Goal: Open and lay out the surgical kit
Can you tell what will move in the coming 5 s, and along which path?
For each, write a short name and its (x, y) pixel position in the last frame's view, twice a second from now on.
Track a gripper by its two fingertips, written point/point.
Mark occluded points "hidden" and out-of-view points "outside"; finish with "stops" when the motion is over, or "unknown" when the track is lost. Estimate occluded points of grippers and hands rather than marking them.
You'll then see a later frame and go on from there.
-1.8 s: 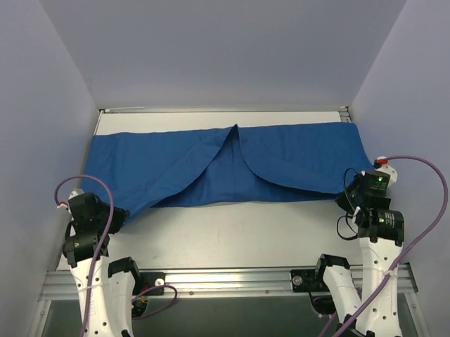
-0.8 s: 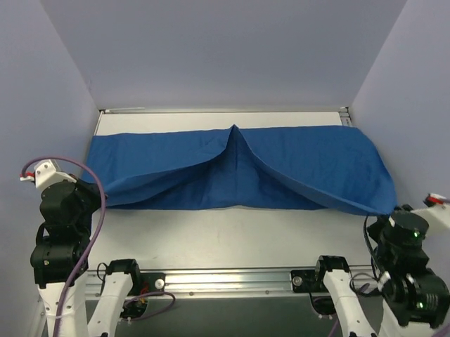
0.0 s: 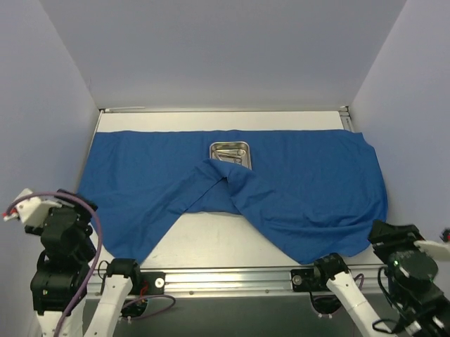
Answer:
blue surgical drape: (233, 186) (233, 186) (233, 186) (233, 186) (233, 181) (232, 175) (232, 169) (231, 164) stops
steel instrument tray: (231, 165) (231, 165) (231, 165) (231, 166) (229, 160) (228, 155) (228, 149) (227, 145) stops
thin steel tweezers: (229, 155) (229, 155) (229, 155) (229, 156) (227, 150) (227, 144) (226, 139) (226, 134) stops
left gripper: (97, 206)/(86, 201) (144, 157)/(140, 159) (145, 162)/(142, 164) (151, 174)/(148, 175) (151, 166)/(148, 168) (151, 158)/(148, 160) (150, 151)/(148, 153) (148, 145)/(146, 147) (142, 148)/(137, 153) (146, 171)/(141, 174) (154, 196)/(150, 198)
right gripper: (371, 237)/(376, 221) (299, 159)/(301, 162) (300, 158)/(303, 160) (303, 170)/(306, 171) (298, 161)/(300, 163) (296, 149)/(298, 151) (295, 138)/(297, 140) (294, 129)/(297, 132) (288, 127)/(296, 132) (271, 134)/(281, 138) (257, 148)/(266, 151)

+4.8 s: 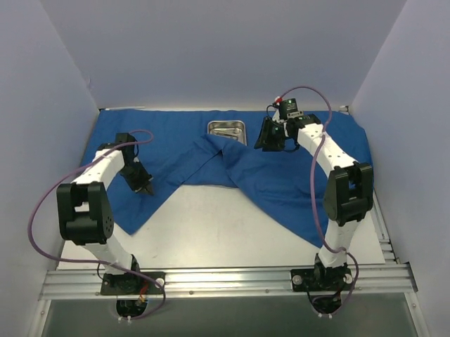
blue surgical drape: (231, 164) (231, 165) (230, 166) (230, 166) (230, 166) (230, 167) (228, 169) (227, 170) (227, 170) (227, 170) (230, 175)
left gripper: (154, 192)/(149, 194) (155, 204)/(151, 206) (154, 217)/(151, 218) (154, 206)/(151, 208) (162, 185)/(160, 186) (165, 209)/(162, 211) (147, 221)/(144, 222) (157, 160)/(154, 161) (173, 151)/(171, 152) (178, 152)/(175, 154) (177, 152)/(175, 154)
right gripper: (255, 148)/(264, 151) (262, 148)/(269, 151) (268, 150)/(273, 153) (270, 155)/(273, 157) (272, 154)/(274, 156) (272, 153)/(275, 154) (273, 153)/(276, 155) (273, 155)/(276, 156) (264, 172)/(267, 173) (258, 202)/(261, 203) (277, 232)/(280, 234)

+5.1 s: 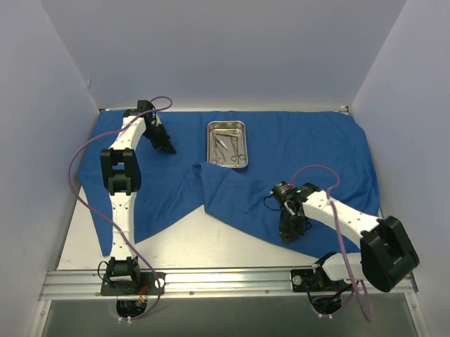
blue surgical drape: (231, 176) (231, 176) (231, 176) (231, 176) (229, 180) (228, 186) stops
left gripper: (176, 152)/(174, 154) (174, 155)/(172, 157) (163, 165)/(161, 167) (155, 195)/(152, 196) (150, 192)/(147, 193) (140, 187)/(137, 189) (139, 177)/(137, 179) (153, 160)/(150, 162) (154, 159)/(151, 161) stops
right gripper: (283, 240)/(285, 242) (280, 203)/(283, 204) (310, 197)/(313, 199) (319, 195)/(322, 197) (320, 189)/(323, 191) (321, 190)/(324, 192) (329, 196)/(332, 197) (342, 200)/(345, 202) (320, 158)/(323, 160) (318, 146)/(321, 148) (318, 147)/(321, 149)

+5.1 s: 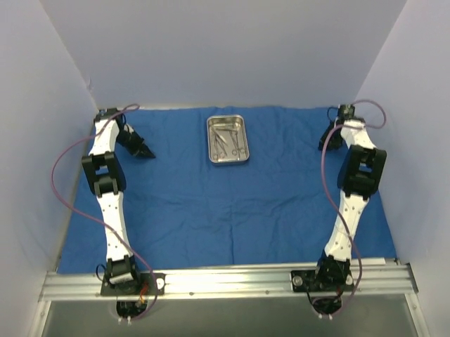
steel instrument tray: (228, 140) (228, 140) (228, 140) (228, 140) (228, 140) (228, 140) (228, 140) (228, 140) (228, 140) (228, 141) (218, 151)
thin steel tweezers: (226, 129) (226, 129) (226, 129) (226, 129) (226, 129) (226, 129) (226, 129) (226, 129) (226, 129) (225, 131) (211, 140)
left gripper: (156, 156)/(154, 158) (153, 154)/(148, 158) (155, 168)/(152, 170) (159, 189)/(156, 191) (160, 192)/(158, 193) (161, 192)/(158, 193) (160, 181)/(153, 186) (169, 167)/(160, 173) (174, 168)/(164, 174) (173, 167)/(163, 173) (165, 158)/(155, 164)
right gripper: (319, 149)/(321, 151) (319, 157)/(323, 158) (298, 166)/(302, 168) (257, 203)/(260, 205) (291, 175)/(294, 177) (312, 172)/(315, 174) (305, 175)/(312, 179) (268, 148)/(281, 151) (244, 146)/(255, 148) (242, 148)/(249, 149) (236, 154)/(239, 153)

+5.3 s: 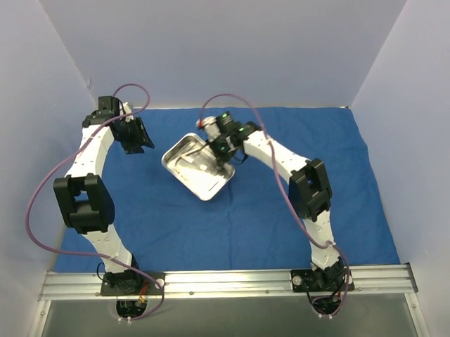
steel instrument tray: (198, 166) (192, 198) (193, 200) (193, 201) (193, 203) (194, 203) (191, 196) (178, 179) (158, 162) (153, 161) (149, 160)
thin steel tweezers: (187, 156) (175, 194) (175, 196) (176, 197) (176, 197) (177, 198) (173, 192) (160, 177) (143, 161) (141, 161) (138, 161)
left gripper: (154, 147)/(143, 152) (159, 165)/(147, 168) (171, 179)/(157, 181) (171, 182)/(159, 184) (171, 186)/(161, 187) (171, 189)/(164, 189) (165, 186)/(162, 186) (149, 173)/(146, 173) (131, 159)/(127, 159) (128, 159)/(125, 159) (130, 152)/(119, 155)
right gripper: (219, 164)/(221, 163) (212, 189)/(214, 186) (212, 191)/(214, 189) (212, 193)/(214, 191) (212, 195)/(214, 193) (212, 195)/(214, 193) (208, 187)/(214, 184) (209, 176)/(219, 173) (225, 173)/(235, 171) (238, 173)/(248, 171) (239, 176)/(249, 175)

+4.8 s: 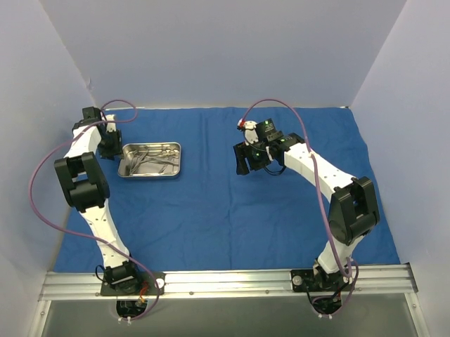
thin steel tweezers: (139, 161) (138, 161) (138, 161) (138, 161) (138, 161) (138, 161) (160, 157) (172, 154) (200, 153) (208, 152) (209, 152)
left gripper: (123, 157)/(113, 159) (138, 146)/(126, 149) (155, 146)/(144, 150) (165, 153)/(157, 156) (167, 159)/(162, 161) (167, 158)/(163, 160) (168, 152)/(165, 154) (173, 148)/(171, 150) (201, 149)/(199, 152) (209, 149)/(207, 152) (210, 148)/(209, 151)
right gripper: (238, 174)/(248, 173) (239, 179)/(249, 177) (242, 183)/(252, 182) (246, 187)/(256, 187) (247, 190)/(258, 190) (247, 189)/(257, 189) (239, 184)/(250, 184) (230, 175)/(241, 174) (210, 157)/(222, 155) (206, 161)/(217, 159) (207, 162)/(216, 160)

